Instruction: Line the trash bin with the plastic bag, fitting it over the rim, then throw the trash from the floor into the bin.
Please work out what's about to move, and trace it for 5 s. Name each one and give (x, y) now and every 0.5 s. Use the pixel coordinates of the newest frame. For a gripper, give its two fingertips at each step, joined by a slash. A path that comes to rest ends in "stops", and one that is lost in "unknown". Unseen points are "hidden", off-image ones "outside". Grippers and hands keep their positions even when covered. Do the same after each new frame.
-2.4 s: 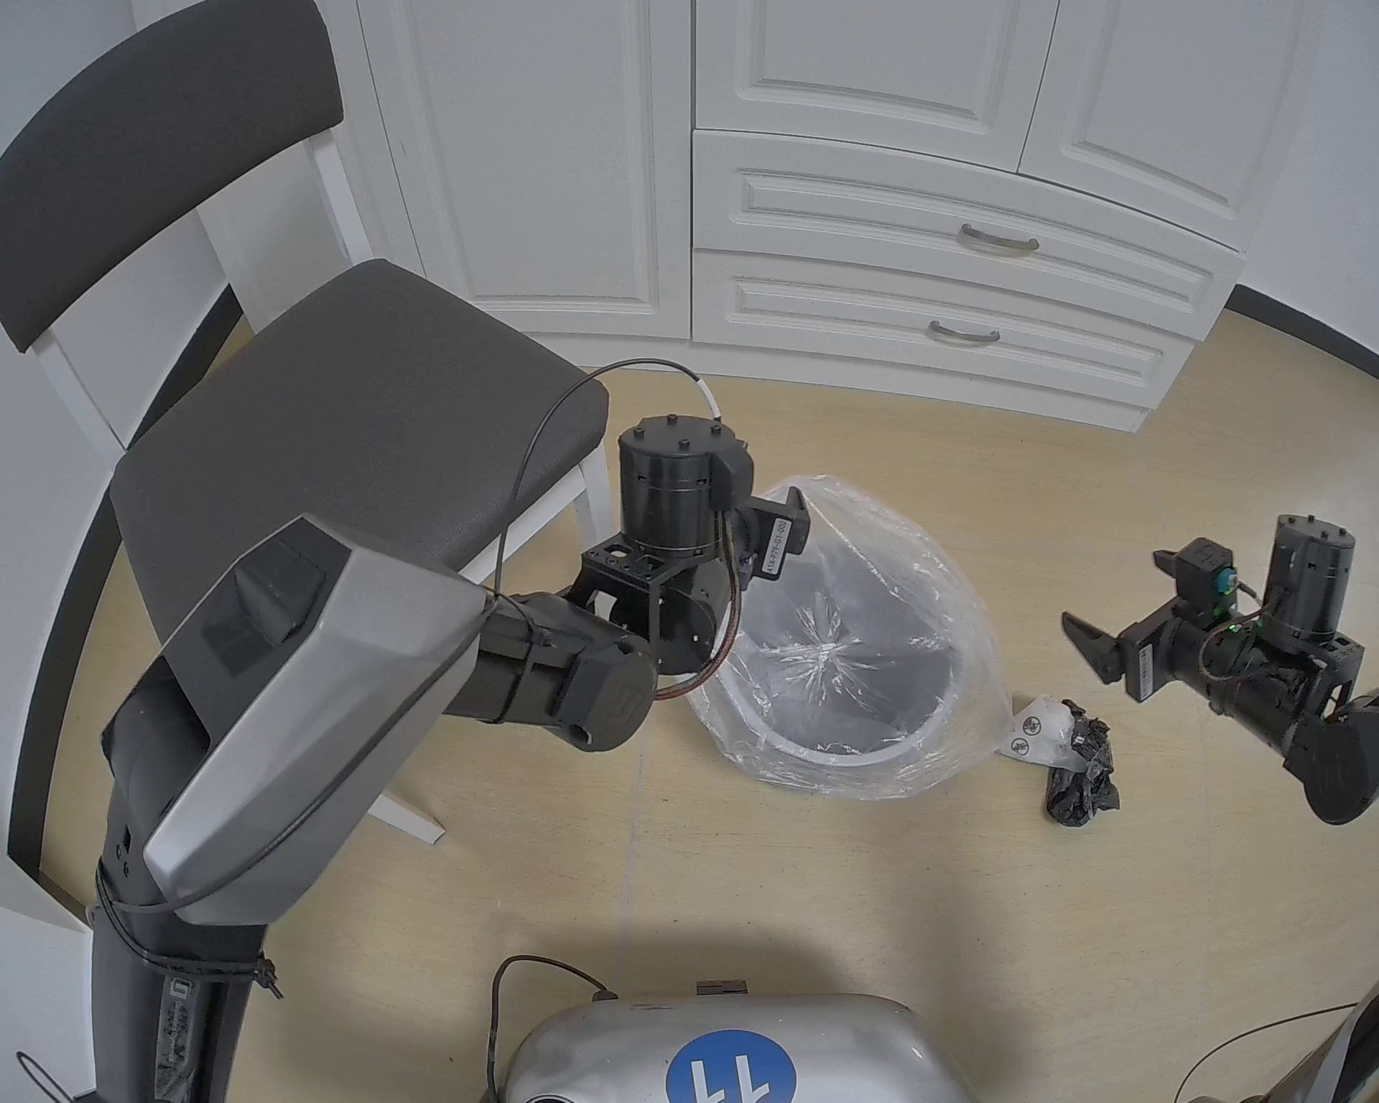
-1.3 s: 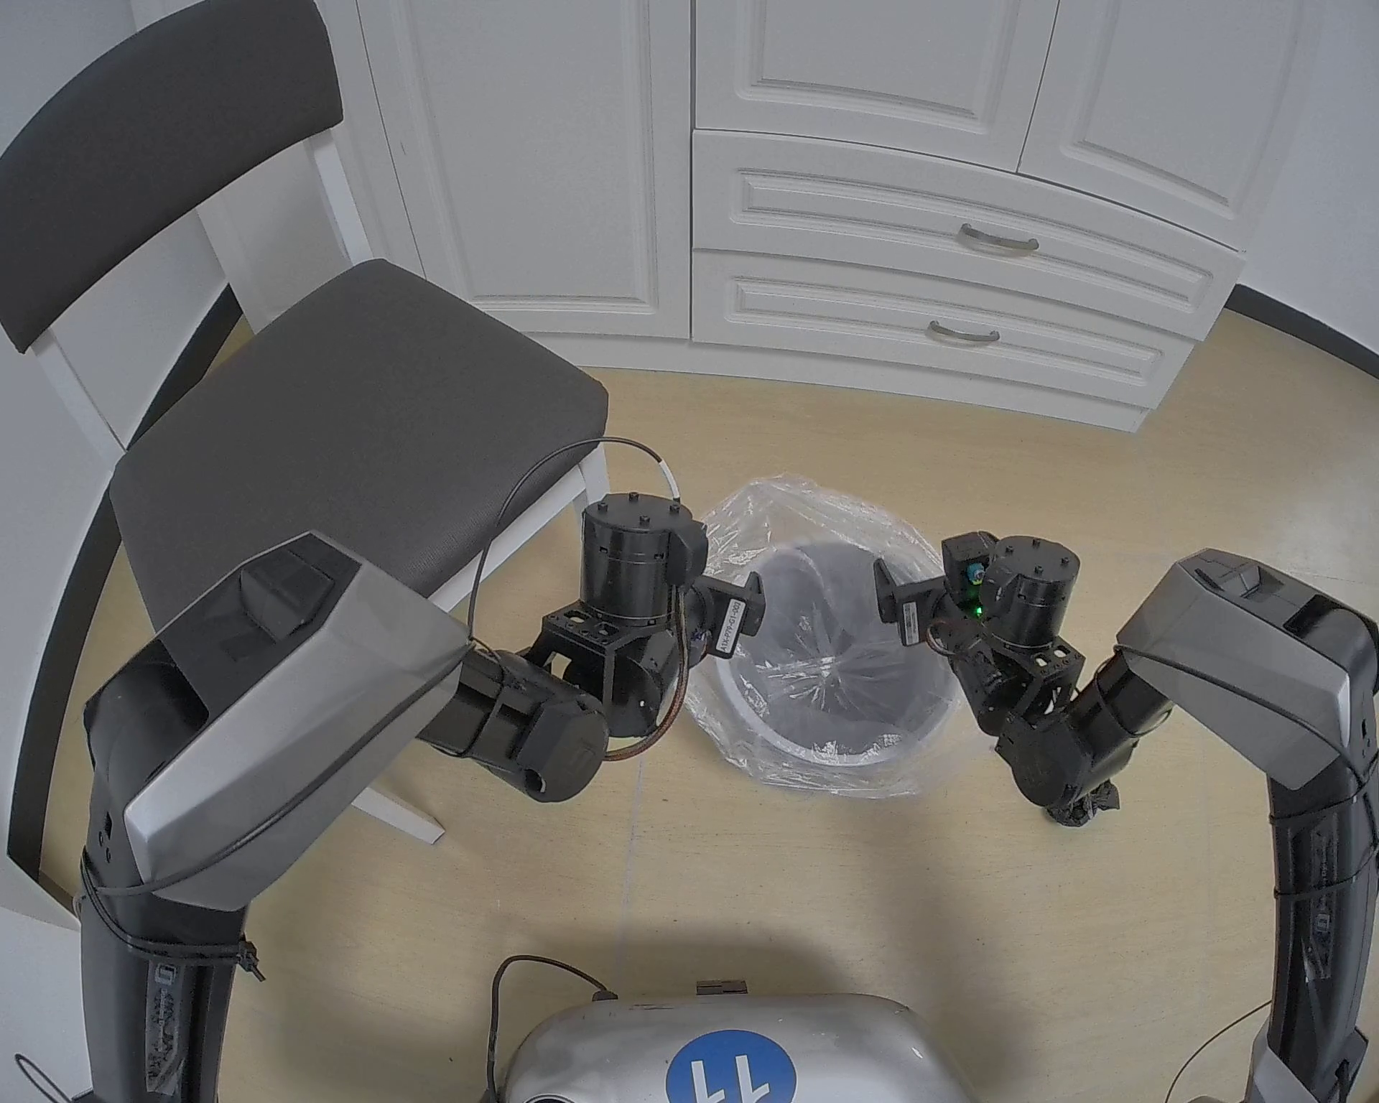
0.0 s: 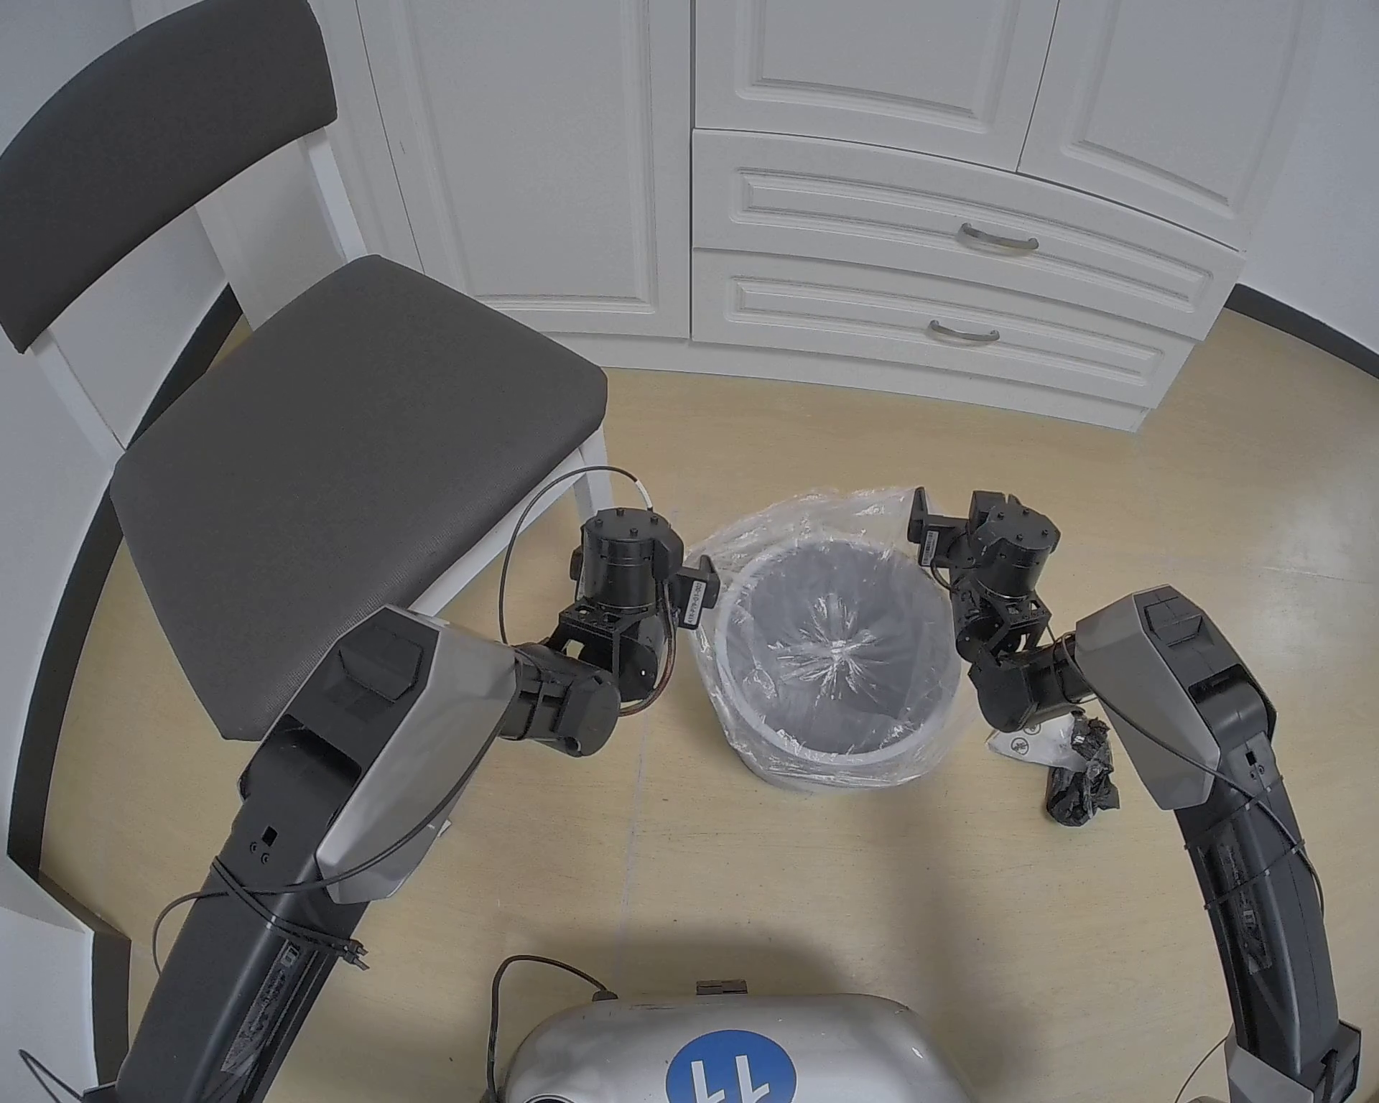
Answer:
clear plastic bag: (827, 638) (829, 648) (836, 653) (840, 653) (830, 655) (833, 662) (830, 679) stops
robot's left gripper: (596, 541)/(692, 560) (598, 559)/(692, 579) (611, 547)/(708, 567) (591, 563)/(689, 588) (579, 563)/(679, 583) (593, 599)/(688, 620) (597, 642)/(686, 665) (588, 613)/(682, 630) (573, 671)/(676, 708) (594, 651)/(723, 692) (497, 588)/(637, 614)
robot's right gripper: (925, 494)/(1009, 502) (927, 506)/(1010, 514) (949, 522)/(1038, 523) (1023, 579)/(1107, 563) (981, 638)/(1061, 617) (970, 669)/(1048, 646) (958, 698)/(1034, 673) (976, 671)/(1054, 647) (1076, 613)/(1151, 582) (1120, 600)/(1187, 586) (1023, 658)/(1097, 652)

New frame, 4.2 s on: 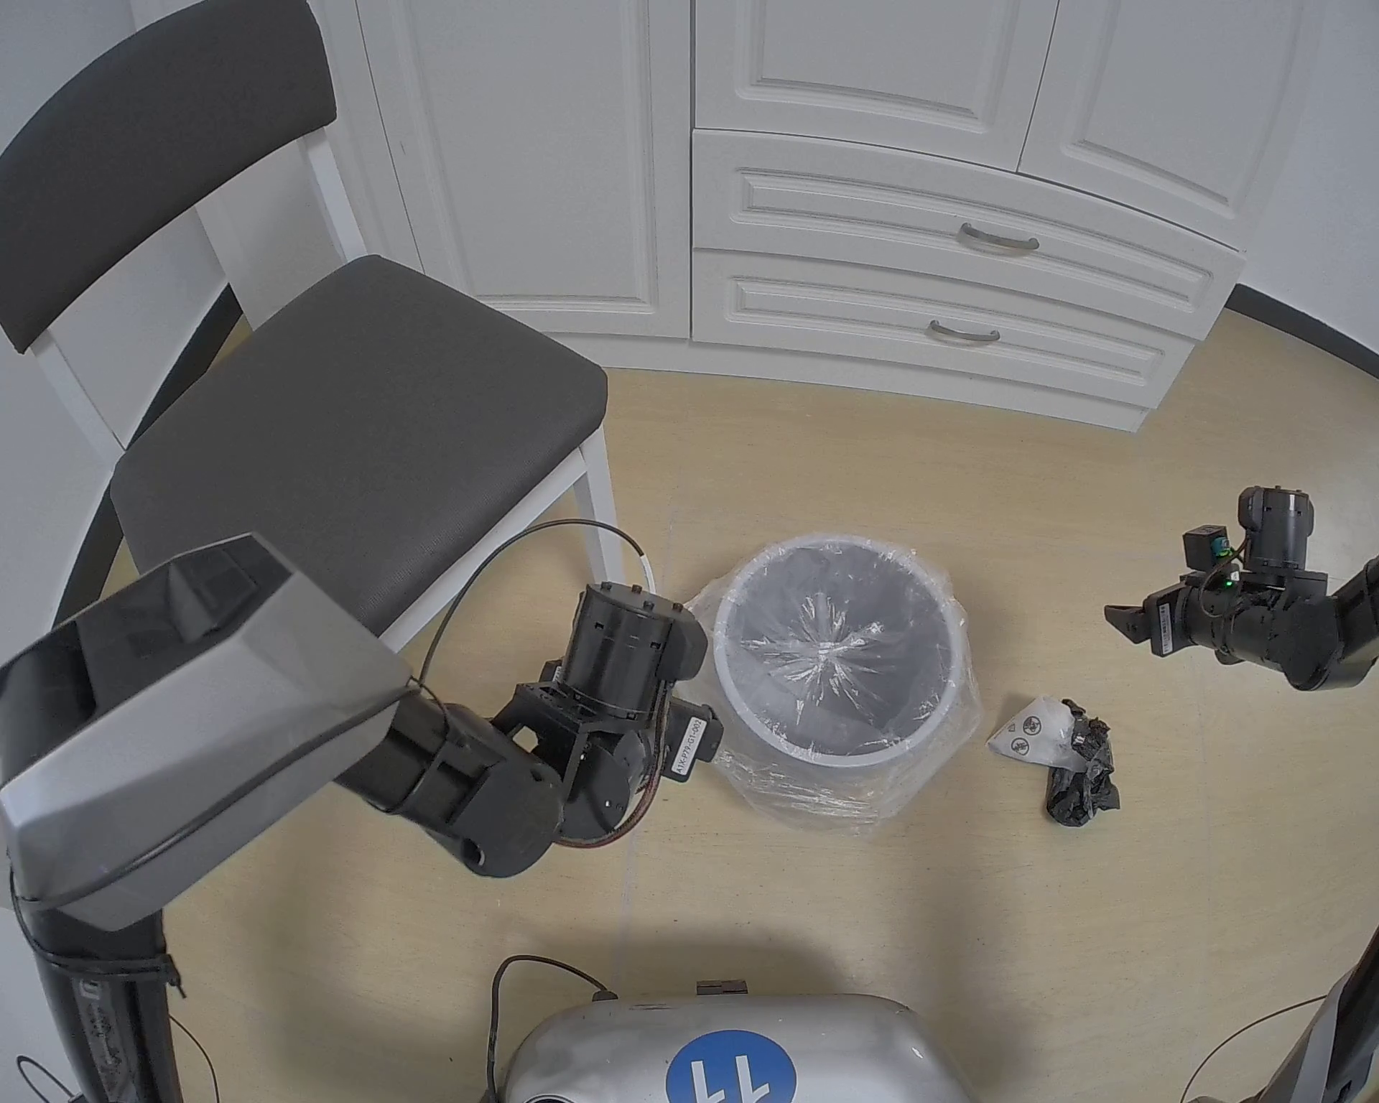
crumpled black and white wrapper: (1062, 756) (1062, 756) (1062, 756) (1062, 756) (1064, 759) (1069, 765) (1077, 782) (1082, 786) (1087, 767) (1109, 730) (1105, 679)
robot's left gripper: (586, 670)/(698, 712) (577, 631)/(715, 669) (417, 565)/(555, 582) (342, 569)/(476, 580) (324, 548)/(456, 552) (320, 545)/(451, 546) (316, 546)/(447, 548) (309, 540)/(441, 541) (321, 526)/(457, 534) (382, 523)/(531, 542) (368, 530)/(521, 551)
robot's right gripper: (1113, 612)/(1184, 584) (1085, 606)/(1156, 599) (991, 671)/(1065, 673) (1019, 678)/(1093, 681) (1043, 674)/(1112, 679) (1039, 707)/(1106, 712) (1043, 738)/(1109, 742) (1067, 744)/(1079, 745) (1075, 718)/(1082, 718) (1091, 683)/(1098, 683) (1103, 610)/(1112, 609)

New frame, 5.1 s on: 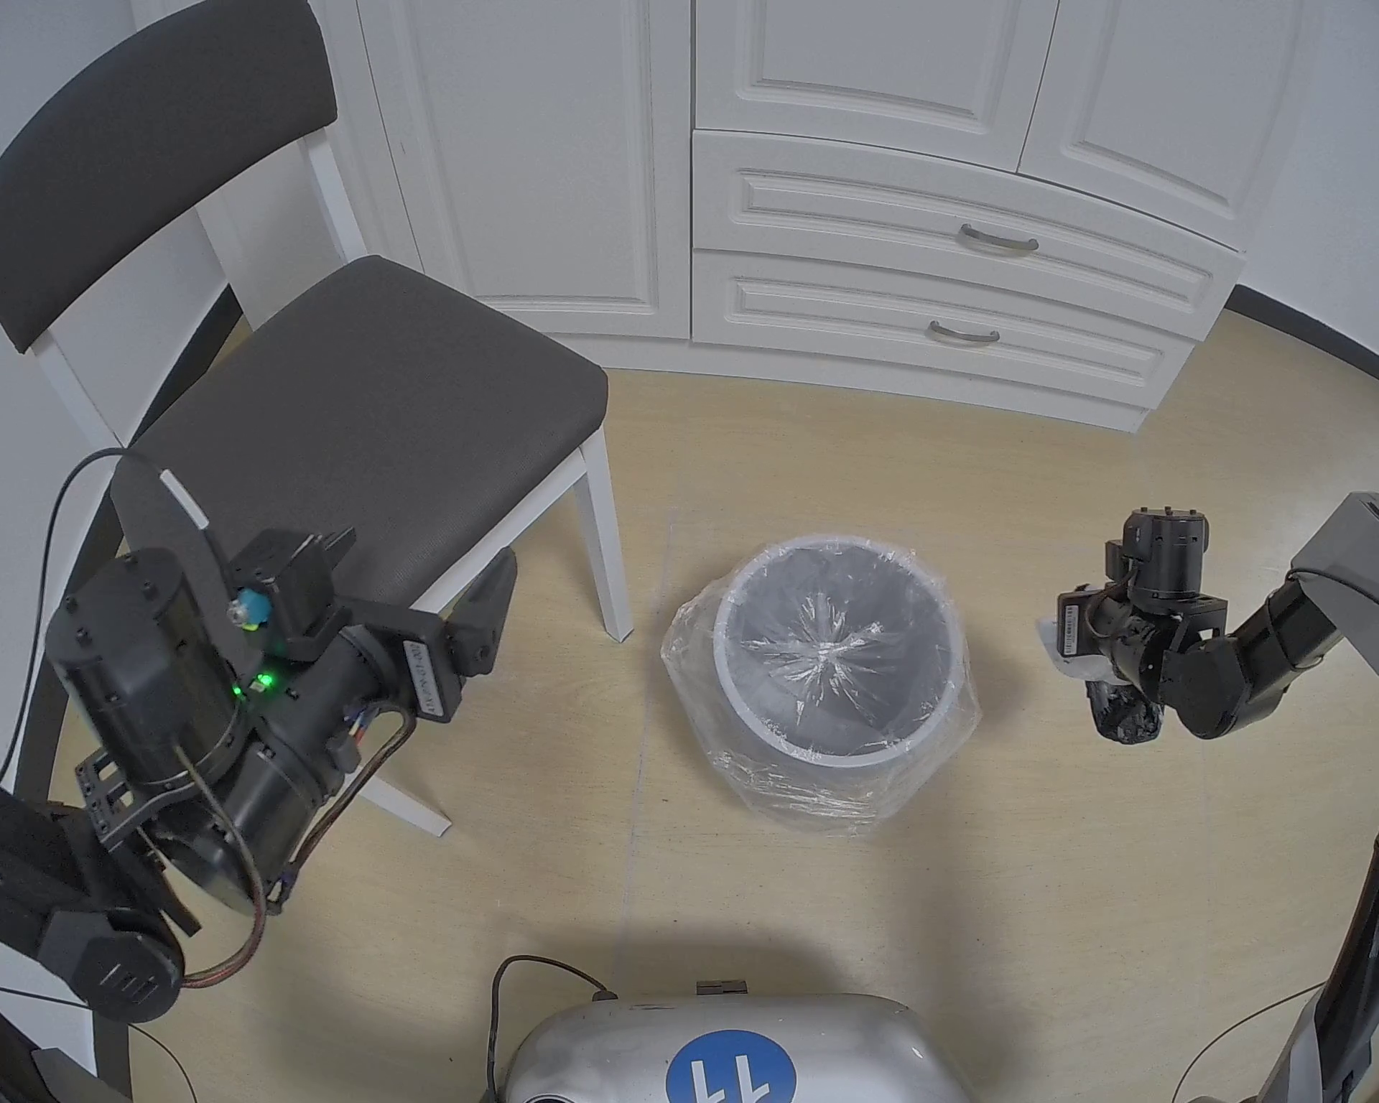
crumpled black and white wrapper: (1103, 668) (971, 637) (839, 607) (797, 599) (789, 630) (775, 641) (814, 620) (862, 608) (858, 619) (798, 671) (779, 682)
robot's left gripper: (352, 539)/(505, 561) (314, 505)/(467, 524) (285, 457)/(422, 470) (277, 448)/(411, 460) stops
robot's right gripper: (1086, 600)/(1095, 599) (922, 577)/(933, 578) (824, 515)/(831, 521) (831, 517)/(838, 522) (818, 557)/(825, 561) (788, 575)/(795, 578) (831, 542)/(838, 545) (888, 544)/(895, 547) (897, 547)/(904, 550) (807, 614)/(815, 615) (775, 646)/(783, 648)

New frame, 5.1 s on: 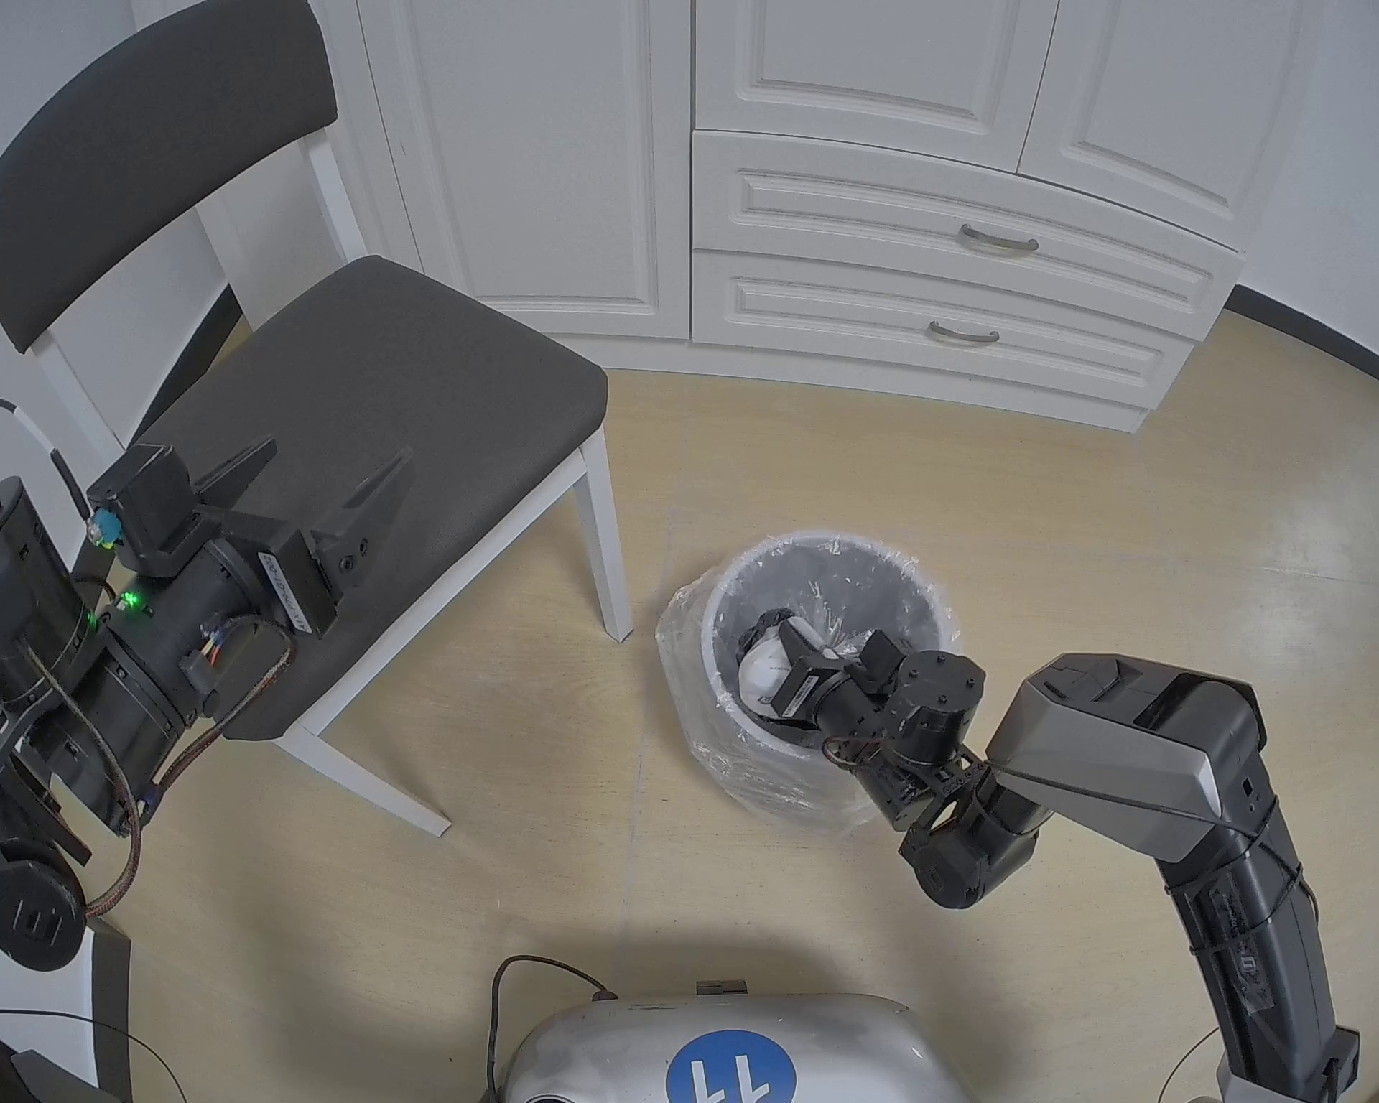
crumpled black and white wrapper: (778, 681) (812, 661) (805, 657) (795, 647) (796, 644) (827, 641) (826, 640) (815, 657) (815, 669) stops
robot's left gripper: (274, 450)/(406, 462) (274, 451)/(407, 463) (275, 450)/(407, 462) (280, 455)/(412, 469) (282, 457)/(415, 471) (281, 457)/(414, 471) (281, 456)/(414, 470) (281, 457)/(414, 470) (281, 456)/(414, 469) (296, 469)/(429, 488) (328, 500)/(463, 527)
robot's right gripper: (786, 628)/(794, 629) (824, 609)/(831, 611) (827, 624)/(836, 625) (802, 598)/(810, 600) (804, 586)/(812, 588) (834, 587)/(843, 588) (835, 574)/(844, 575) (819, 583)/(838, 586) (789, 569)/(877, 583) (804, 562)/(898, 569) (854, 623)/(954, 595)

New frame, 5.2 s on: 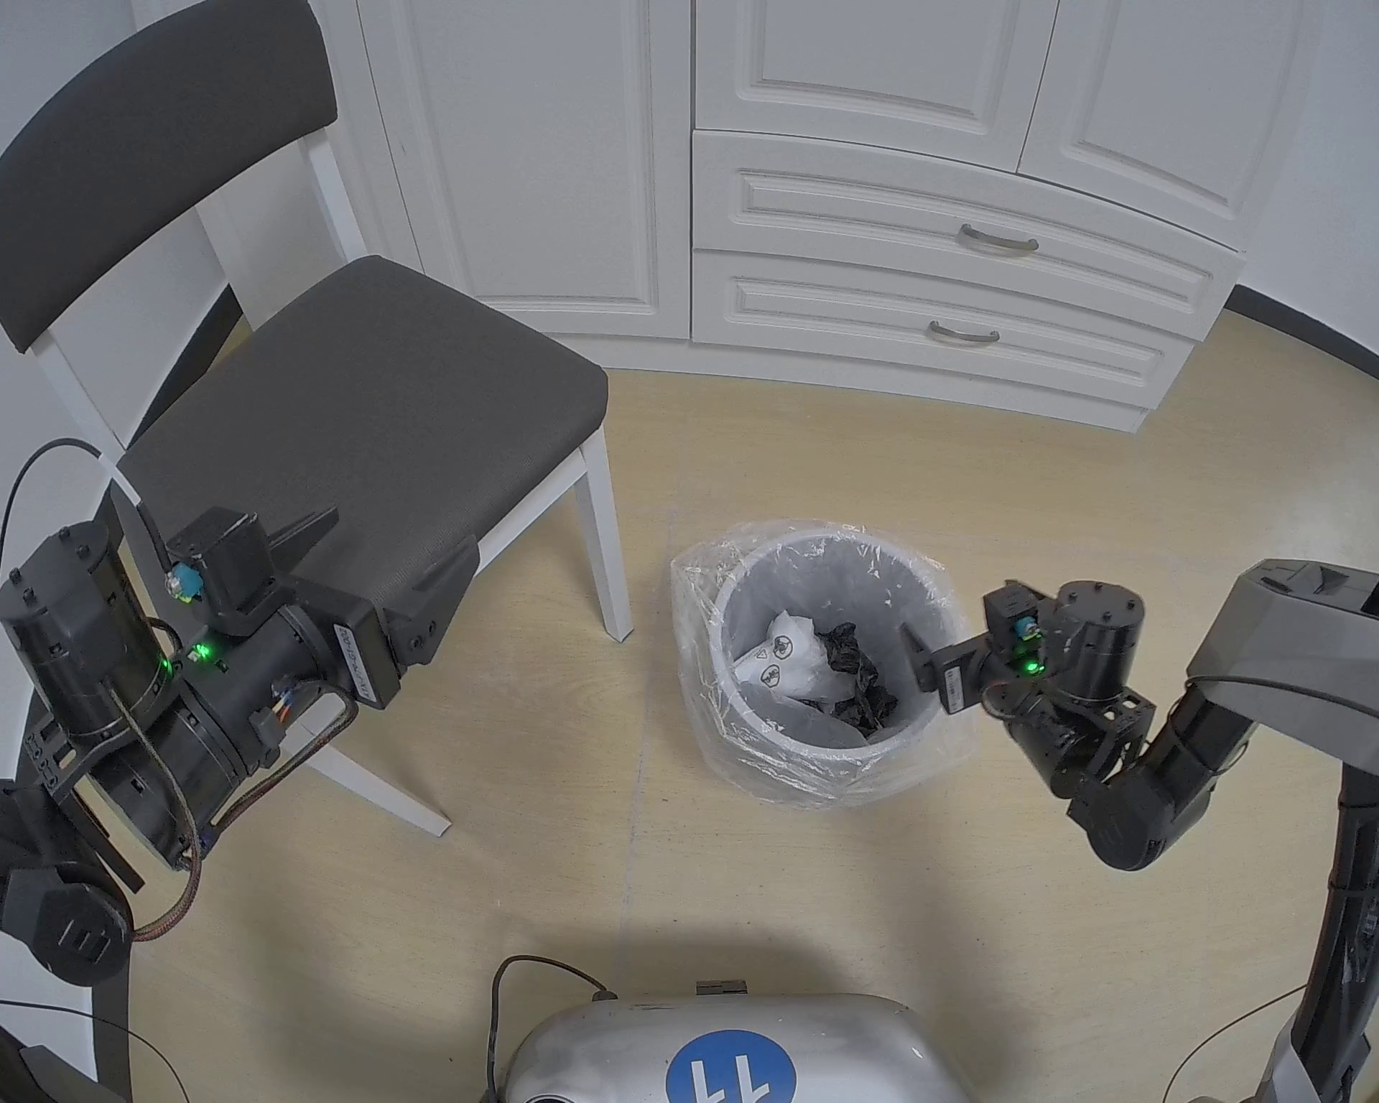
robot's left gripper: (336, 519)/(470, 550) (256, 488)/(384, 500) (114, 436)/(227, 418) (7, 528)/(98, 522) outside outside outside outside (25, 895)/(119, 943) (64, 927)/(165, 980) (62, 925)/(162, 978)
robot's right gripper: (910, 626)/(1009, 586) (1099, 522)/(1191, 501) (1180, 448)/(1276, 453) (1300, 538)/outside outside outside outside outside outside outside (1344, 882)/outside

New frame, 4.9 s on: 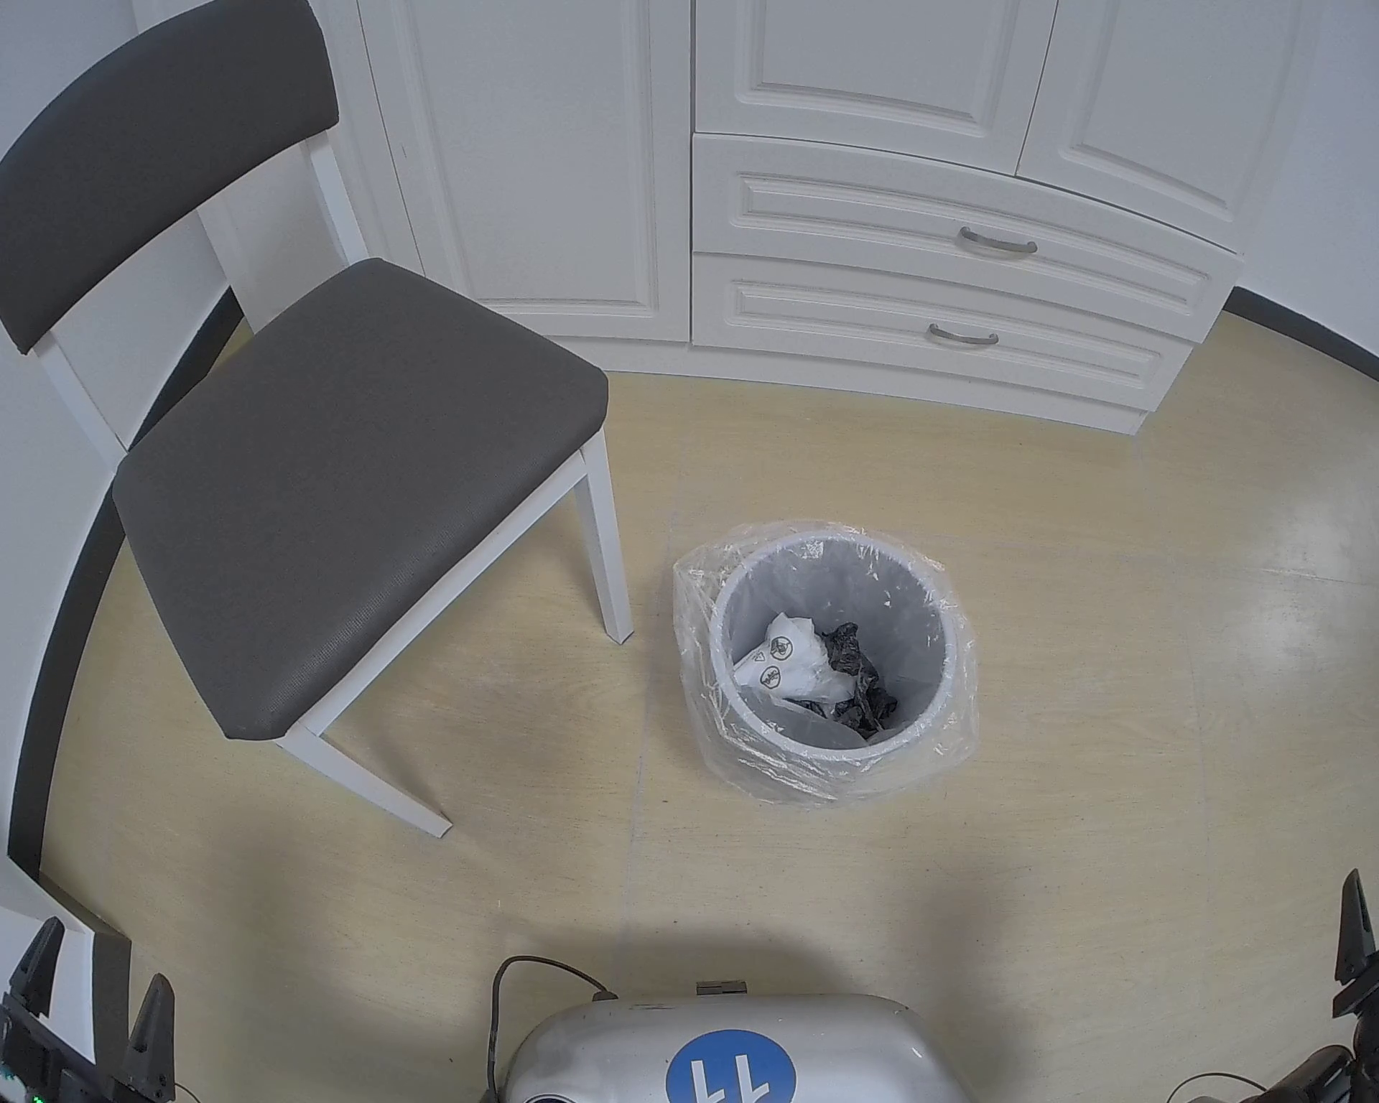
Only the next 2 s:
robot's right gripper: (1355, 874)/outside (1305, 916)/(1377, 871) (1301, 920)/(1368, 877) (1282, 945)/(1353, 880) (1289, 933)/(1361, 888)

